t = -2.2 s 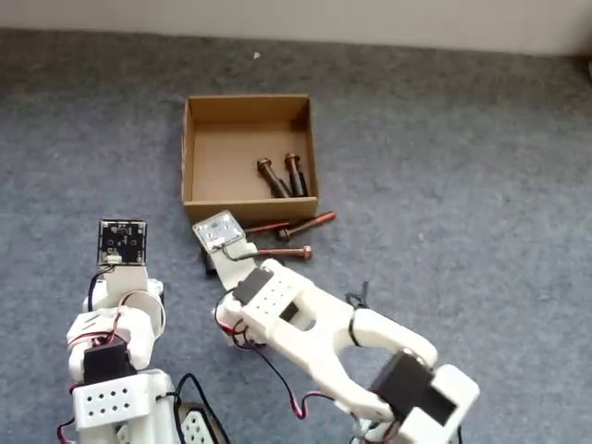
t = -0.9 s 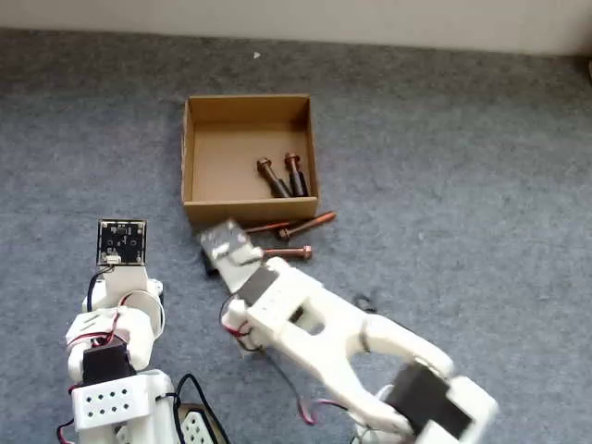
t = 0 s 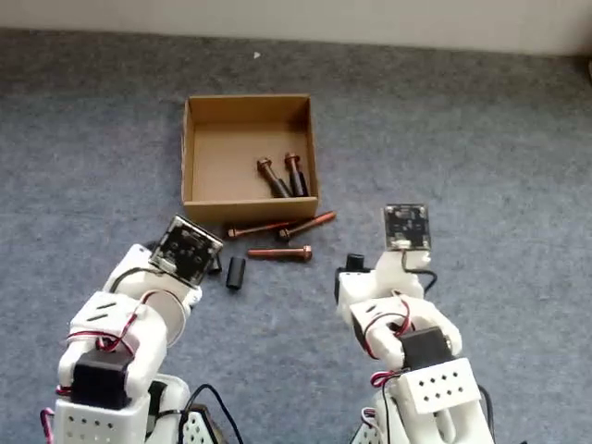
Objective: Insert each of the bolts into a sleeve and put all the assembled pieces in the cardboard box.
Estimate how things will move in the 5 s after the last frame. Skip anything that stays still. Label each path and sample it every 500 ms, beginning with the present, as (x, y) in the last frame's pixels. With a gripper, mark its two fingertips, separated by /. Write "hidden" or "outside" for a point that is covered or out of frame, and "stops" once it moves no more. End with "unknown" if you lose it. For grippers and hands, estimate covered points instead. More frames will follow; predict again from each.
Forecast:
copper bolt: (280, 253) (280, 253) (280, 253) hidden hidden hidden hidden hidden (247, 209) (235, 192) (245, 190)
black sleeve: (354, 268) (385, 255) (403, 253) (403, 253) (403, 253) (403, 253) (398, 253) (370, 259) (322, 265) (298, 249) (279, 259)
left gripper: (168, 261)/(179, 267) (221, 243)/(230, 259) (266, 233)/(269, 261) (275, 239)/(277, 260) (283, 244)/(284, 259) (286, 236)/(288, 246) (275, 222)/(281, 231) (257, 221)/(267, 226) (239, 203)/(255, 204) (225, 187)/(245, 185) (234, 186)/(257, 184)
right gripper: (345, 272)/(364, 273) (375, 256)/(393, 263) (393, 253)/(410, 263) (393, 253)/(410, 263) (393, 253)/(410, 263) (393, 253)/(410, 263) (388, 253)/(405, 262) (359, 260)/(378, 264) (312, 270)/(332, 266) (287, 254)/(307, 245) (268, 261)/(288, 249)

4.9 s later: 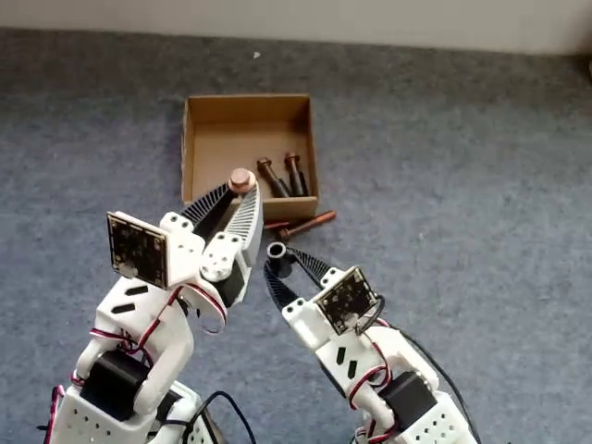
copper bolt: (242, 189) (256, 196) (271, 214) (278, 232) (299, 245) (316, 238) (314, 234) (305, 193) (291, 147) (298, 164) hidden
black sleeve: (279, 259) (278, 257) (279, 258) (283, 258) (299, 250) (316, 246) (315, 241) (306, 198) (291, 152) (298, 167) hidden
bolt with black sleeve: (276, 180) (276, 180) (276, 180) (276, 180) (276, 180) (276, 180) (276, 180) (276, 180) (276, 180) (273, 181) (264, 184)
left gripper: (231, 185)/(254, 183) (244, 191)/(267, 189) (259, 206)/(282, 208) (263, 213)/(290, 221) (234, 210)/(263, 221) (171, 220)/(192, 223) (154, 261)/(171, 261) (154, 266)/(172, 266) (155, 268)/(172, 269) (156, 276)/(173, 277) (150, 276)/(167, 277)
right gripper: (268, 262)/(289, 250) (266, 260)/(287, 245) (268, 261)/(289, 245) (274, 262)/(294, 245) (289, 253)/(312, 239) (303, 246)/(327, 239) (301, 241)/(325, 234) (292, 201)/(316, 194) (279, 152)/(301, 148) (284, 177)/(306, 170) (270, 209)/(294, 198)

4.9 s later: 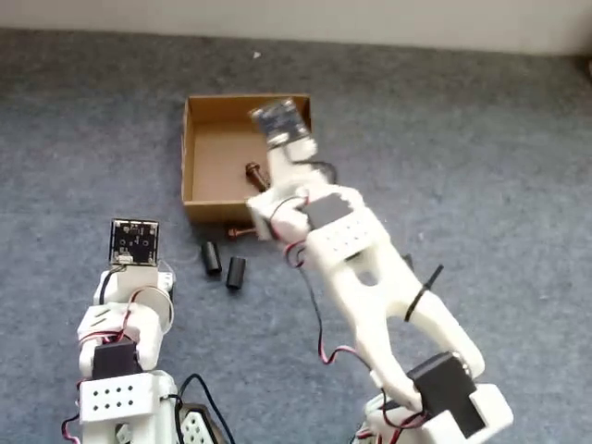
cardboard box: (250, 157) (250, 157) (250, 157) (250, 157) (250, 157) (250, 157) (250, 157) (250, 157) (251, 155) (252, 146) (252, 140)
copper bolt: hidden hidden hidden (299, 168) (299, 168) (299, 168) (299, 168) (299, 168) (299, 166) (301, 157) (302, 151)
copper bolt: (258, 228) (258, 228) (258, 228) (258, 228) (258, 228) (258, 228) (258, 228) (259, 228) (261, 226) (263, 218) (254, 222)
black sleeve: hidden hidden hidden (299, 168) (299, 168) (299, 168) (299, 168) (299, 168) (299, 166) (301, 156) (302, 150)
black sleeve: (236, 273) hidden hidden hidden hidden (351, 260) (369, 251) (383, 244) stops
bolt with black sleeve: (264, 184) (264, 184) (264, 184) (264, 184) (264, 184) (264, 184) (264, 184) (264, 184) (264, 182) (269, 170) (272, 162)
bolt with black sleeve: hidden hidden hidden (284, 183) (284, 183) (284, 183) (284, 183) (284, 183) (285, 181) (287, 169) (289, 162)
left gripper: (150, 276)/(167, 277) (150, 276)/(167, 277) (150, 276)/(167, 277) (153, 271)/(171, 272) (160, 259)/(179, 261) (166, 248)/(188, 250) (200, 240)/(224, 242) (228, 234)/(252, 232) (234, 233)/(250, 218) (236, 226)/(249, 205) (232, 226)/(244, 209)
right gripper: (274, 203)/(298, 192) (257, 231)/(280, 221) (240, 259)/(262, 250) (249, 274)/(270, 267) (295, 269)/(315, 266) (341, 265)/(360, 265) (358, 254)/(377, 258) (372, 246)/(390, 252) stops

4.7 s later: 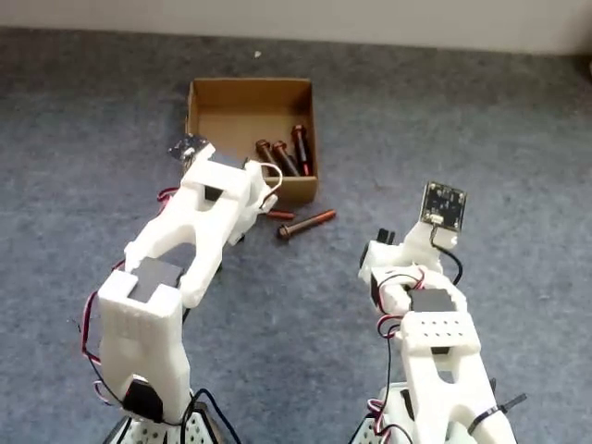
copper bolt: (264, 213) (247, 228) (234, 235) (227, 230) (227, 224) (235, 214) (246, 210) (260, 215) (259, 225) (263, 233) (264, 238)
copper bolt: (306, 224) (305, 235) (304, 242) stops
black sleeve: (383, 244) (383, 246) (383, 247) (383, 244) (369, 248) (332, 255) (300, 257) (281, 265) stops
left gripper: (236, 222)/(250, 201) (229, 228)/(239, 215) (224, 232)/(232, 223) (218, 225)/(228, 219) (218, 214)/(230, 210) (225, 202)/(240, 199) (234, 200)/(252, 197) (245, 207)/(265, 204) (244, 216)/(264, 212) (246, 222)/(266, 219) (247, 230)/(268, 227)
right gripper: (372, 246)/(390, 252) (372, 248)/(390, 253) (372, 249)/(390, 254) (372, 247)/(391, 252) (358, 251)/(377, 254) (321, 260)/(342, 257) (289, 264)/(310, 255) (270, 271)/(291, 259) (270, 271)/(291, 258) (269, 271)/(291, 257) (269, 268)/(287, 253)

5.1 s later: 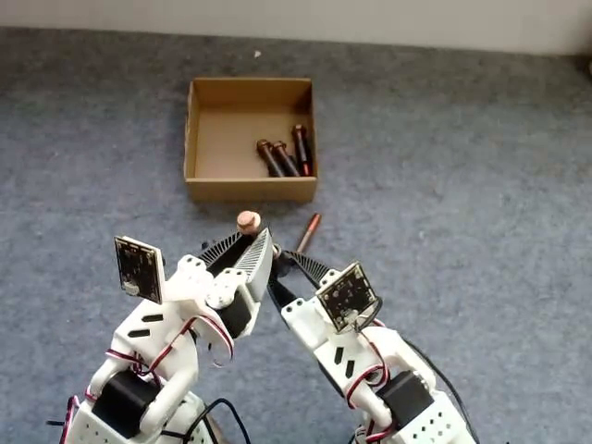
copper bolt: (264, 239) (273, 247) (300, 246) hidden hidden hidden (250, 176) hidden hidden hidden hidden
black sleeve: (280, 261) (281, 261) (299, 248) (286, 223) (274, 199) (262, 174) (250, 175) hidden hidden hidden hidden
left gripper: (247, 231)/(268, 228) (258, 241)/(279, 239) (242, 241)/(268, 246) (215, 247)/(236, 252) (187, 253)/(205, 257) (159, 258)/(173, 263) (157, 258)/(171, 262) (118, 253)/(133, 256) (92, 250)/(108, 252) stops
right gripper: (269, 267)/(287, 252) (271, 267)/(287, 252) (286, 251)/(309, 241) (275, 226)/(296, 215) (265, 201)/(283, 189) (254, 176)/(270, 163) (249, 184)/(268, 166) (242, 209)/(266, 194) (228, 236)/(251, 224) (210, 254)/(232, 242) (203, 262)/(221, 254)

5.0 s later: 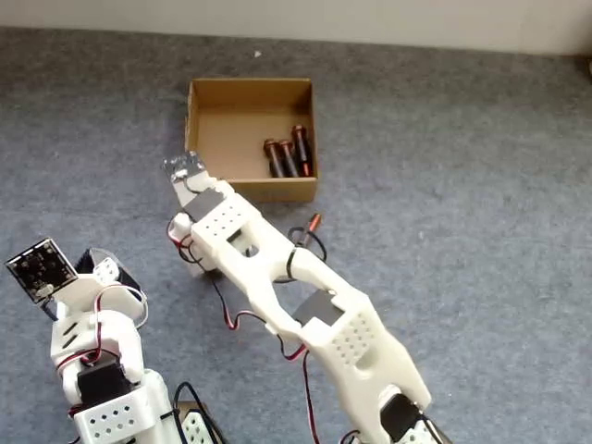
copper bolt: (304, 242) hidden hidden (304, 242) (304, 242) (304, 242) (304, 242) (304, 242) (304, 242) (290, 243) (266, 243)
left gripper: (90, 250)/(105, 252) (90, 250)/(105, 252) (90, 250)/(105, 252) (100, 248)/(117, 250) (156, 243)/(174, 245) (216, 243)/(235, 253) (269, 233)/(290, 249) (285, 237)/(303, 248) (299, 241)/(309, 246) (288, 234)/(298, 239) (257, 237)/(265, 236)
right gripper: (203, 262)/(221, 254) (231, 266)/(249, 258) (268, 273)/(285, 265) (335, 283)/(354, 280) (383, 280)/(402, 282) (411, 269)/(429, 277) stops

